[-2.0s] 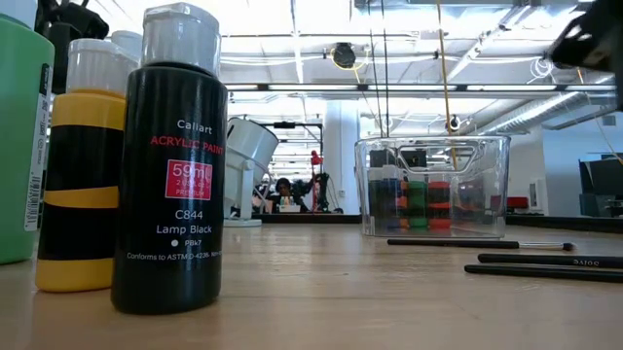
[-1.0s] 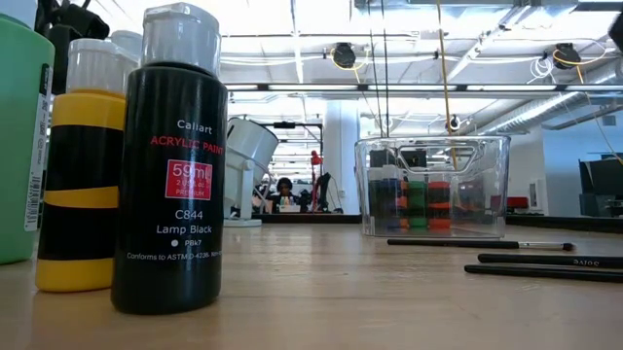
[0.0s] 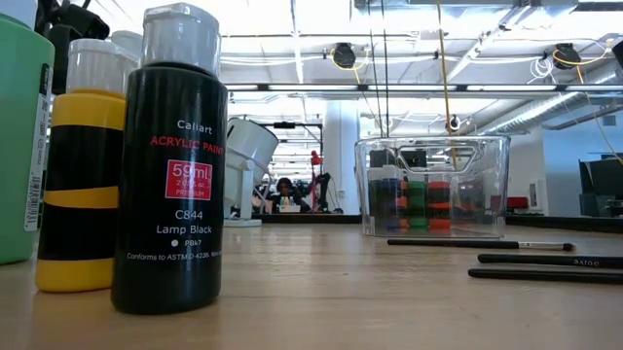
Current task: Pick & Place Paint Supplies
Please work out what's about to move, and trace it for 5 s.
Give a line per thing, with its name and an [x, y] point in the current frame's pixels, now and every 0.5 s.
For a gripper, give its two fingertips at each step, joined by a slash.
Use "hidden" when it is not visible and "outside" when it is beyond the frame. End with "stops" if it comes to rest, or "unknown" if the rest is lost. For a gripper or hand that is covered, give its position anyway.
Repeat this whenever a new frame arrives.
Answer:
black paintbrush with orange tip: [558, 275] [557, 275] [544, 102] [431, 40] [252, 54] hidden hidden [218, 101] [219, 96] [219, 86] [220, 70]
robot's left gripper: [167, 79]/[167, 79] [167, 79]/[167, 79] [167, 79]/[167, 78] [166, 75]/[166, 75] [166, 59]/[162, 57] [184, 36]/[161, 20] [205, 16]/outside [217, 17]/[207, 8] outside [223, 21]/[222, 21] outside
robot's right gripper: outside outside outside [371, 44]/[371, 44] [253, 89]/[253, 89] [230, 122]/[230, 122] [237, 133]/[237, 133] [245, 137]/[245, 137] [244, 133]/[244, 133] [245, 136]/[245, 136] [248, 145]/[251, 144]

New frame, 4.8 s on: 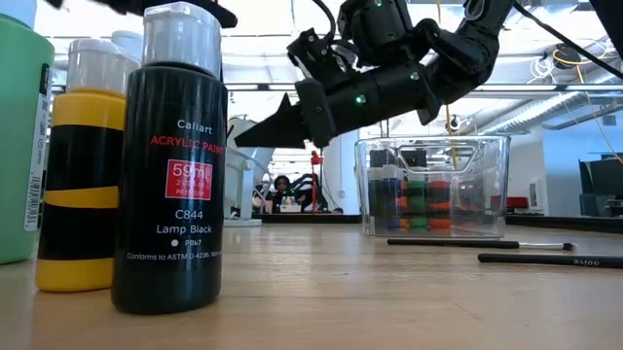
robot's left gripper: [237, 19]/[237, 19] [224, 6]/[224, 6] [225, 77]/[225, 77] [226, 115]/[226, 115] [225, 126]/[225, 126] [224, 127]/[225, 127] [207, 64]/[208, 59] [161, 35]/[161, 35] [162, 73]/[162, 72] [163, 71]/[163, 71] [163, 77]/[163, 77]
robot's right gripper: [245, 136]/[247, 135] [251, 148]/[254, 147] [245, 134]/[248, 134] [306, 55]/[306, 58] [379, 37]/[377, 39] [379, 36]/[377, 39] [379, 39]/[377, 41] [378, 42]/[376, 44] [376, 10]/[373, 14] outside outside/[444, 7]

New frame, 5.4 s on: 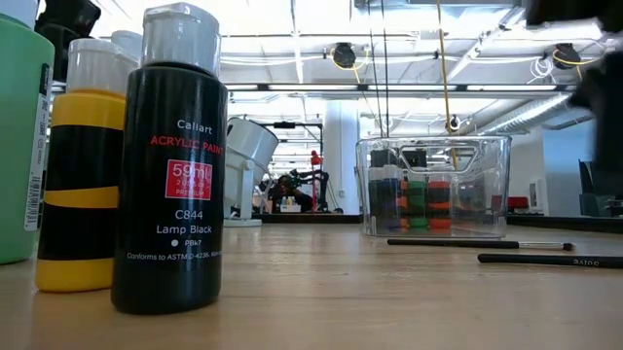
black brush with white lettering: [559, 261] [559, 261] [558, 259] [559, 245] [473, 134] [297, 9] [220, 20] [191, 23] hidden hidden hidden
robot's left gripper: [163, 76]/[163, 76] [163, 78]/[162, 78] [163, 81]/[162, 81] [163, 82]/[162, 82] [163, 81]/[162, 81] [161, 77]/[160, 76] [152, 34]/[149, 33] [141, 0]/outside [182, 11]/outside outside outside
robot's right gripper: [616, 129]/[580, 152] outside outside outside [515, 140]/[515, 140] [303, 48]/[303, 48] [225, 60]/[225, 60] [210, 71]/[210, 71] [210, 71]/[210, 71] [219, 90]/[220, 90] [218, 84]/[218, 84]

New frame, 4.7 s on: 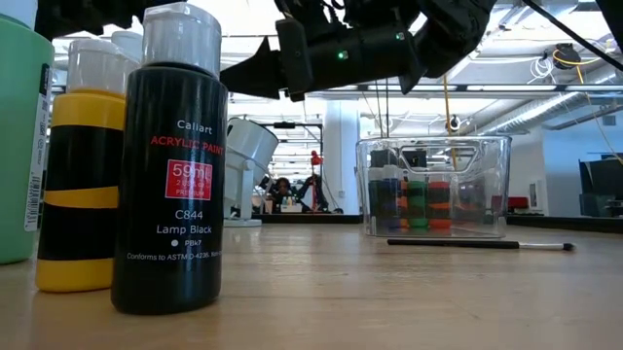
robot's left gripper: outside outside outside [201, 59]/[201, 59] [217, 109]/[217, 109] [221, 129]/[221, 129] [208, 86]/[209, 85] [154, 38]/[154, 37] [161, 82]/[161, 82] [163, 73]/[163, 73] [163, 73]/[163, 72]
robot's right gripper: [218, 85]/[218, 85] [217, 84]/[217, 84] [231, 78]/[240, 75] [298, 61]/[301, 63] [326, 73]/[326, 73] [322, 69]/[324, 70] [323, 69]/[324, 70] [323, 73]/[325, 74] [340, 52]/[342, 53] [418, 13]/[417, 14] [551, 168]/[550, 168]

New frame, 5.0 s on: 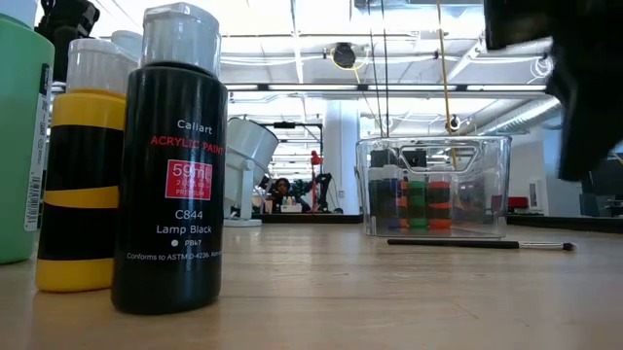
black brush with silver ferrule: [480, 244] [480, 244] [480, 244] [475, 241] [455, 228] hidden [207, 8] [197, 16] [187, 23] stops
robot's left gripper: [163, 73]/[163, 72] [163, 72]/[163, 72] [163, 72]/[163, 72] [163, 72]/[163, 72] [162, 66]/[162, 66] [150, 34]/[148, 33] [149, 15]/[143, 13] outside outside outside outside
robot's right gripper: [551, 168]/[550, 168] [563, 218]/[560, 206] [552, 254]/[547, 242] [561, 259]/[560, 258] [530, 203]/[530, 203] outside [233, 52]/[233, 52] [219, 76]/[219, 76] [219, 76]/[219, 76] [223, 79]/[223, 79] [220, 69]/[220, 69]

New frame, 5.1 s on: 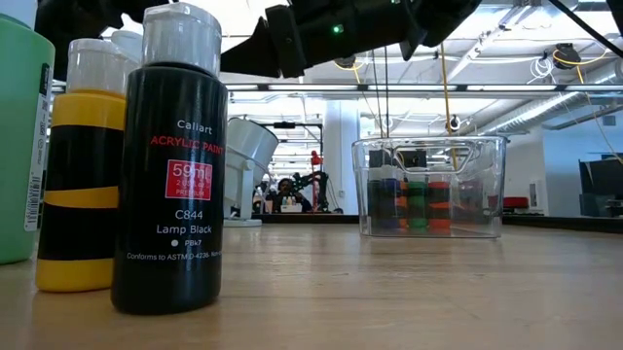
robot's left gripper: outside outside outside outside [200, 41]/[200, 41] [206, 102]/[206, 102] [211, 118]/[211, 117] [207, 109]/[209, 105] [144, 14]/[143, 14] [151, 48]/[151, 48] [165, 102]/[165, 102]
robot's right gripper: [219, 65]/[219, 65] [222, 69]/[222, 69] [220, 64]/[220, 64] [232, 81]/[234, 80] outside [394, 40]/[392, 41] [392, 56]/[391, 56] [393, 62]/[391, 64] [399, 81]/[397, 83] [387, 72]/[385, 75] outside

